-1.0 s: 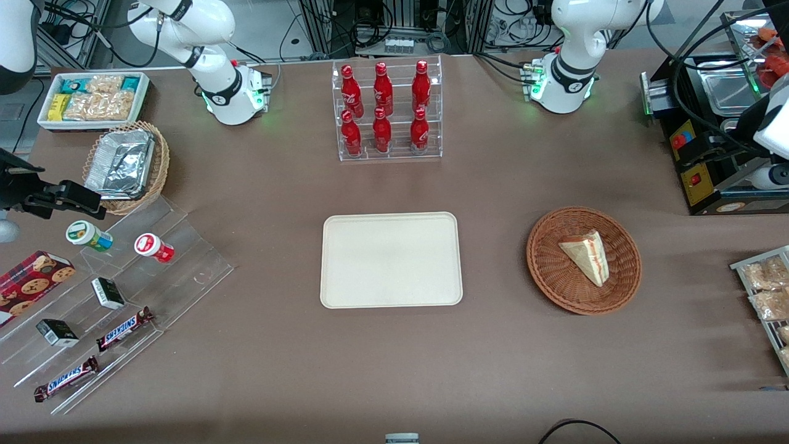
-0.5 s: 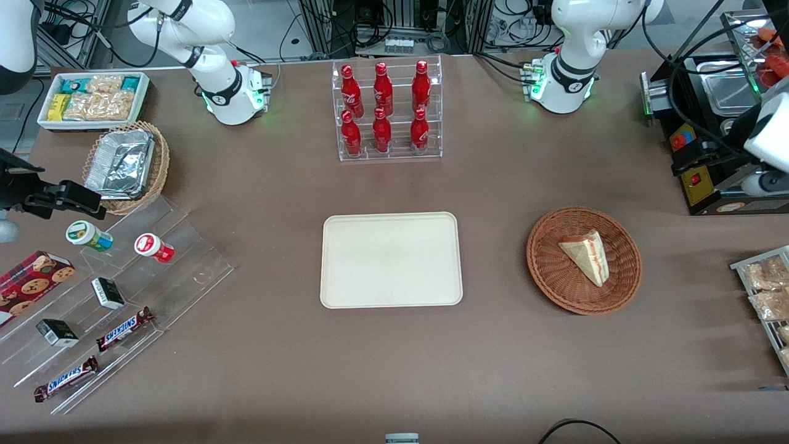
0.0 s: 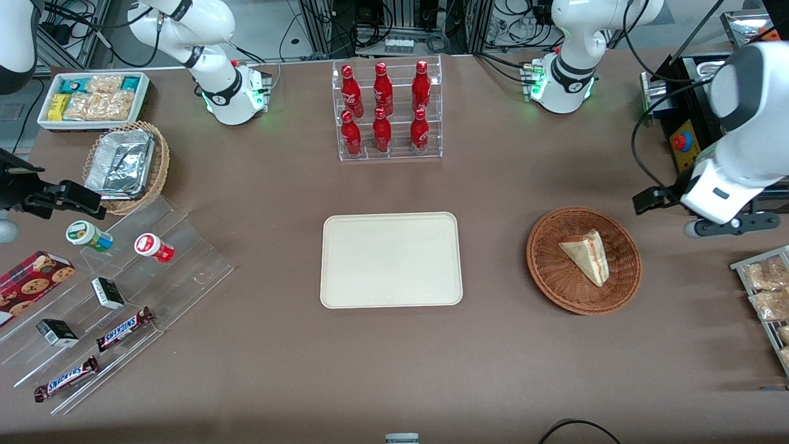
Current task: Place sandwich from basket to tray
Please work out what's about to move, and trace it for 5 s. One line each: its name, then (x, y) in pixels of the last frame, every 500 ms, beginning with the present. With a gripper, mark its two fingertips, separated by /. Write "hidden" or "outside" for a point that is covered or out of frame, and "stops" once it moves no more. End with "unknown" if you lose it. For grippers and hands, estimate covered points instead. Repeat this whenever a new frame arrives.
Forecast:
triangular sandwich: (588, 255) (588, 255) (588, 255) (588, 255) (588, 255) (587, 259) (577, 252) (508, 250) (447, 251) (428, 258) (423, 261)
gripper: (639, 210)/(683, 205) (608, 227)/(642, 211) (595, 236)/(625, 219) (584, 250)/(613, 234) (578, 253)/(600, 240) (581, 251)/(589, 246) (574, 239)/(579, 236) (505, 225)/(511, 224) (442, 230)/(448, 230) (429, 244)/(434, 245) (419, 251)/(424, 252)

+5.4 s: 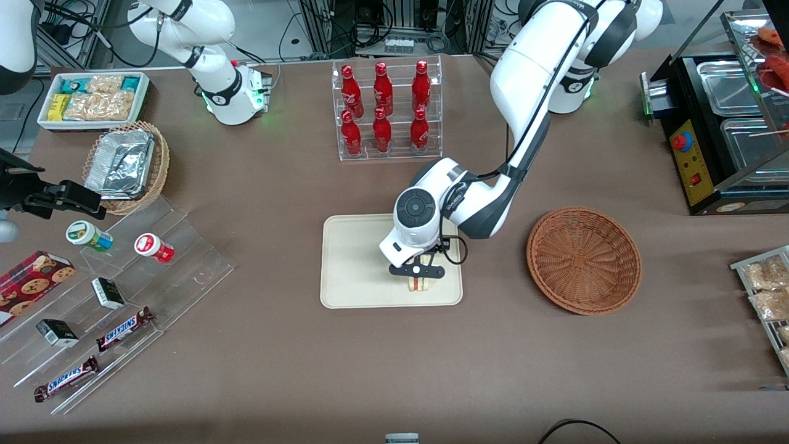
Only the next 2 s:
gripper: (412, 251)/(432, 252) (405, 257)/(440, 257) (459, 280)/(497, 275) (526, 283)/(566, 275) (588, 254)/(633, 249)

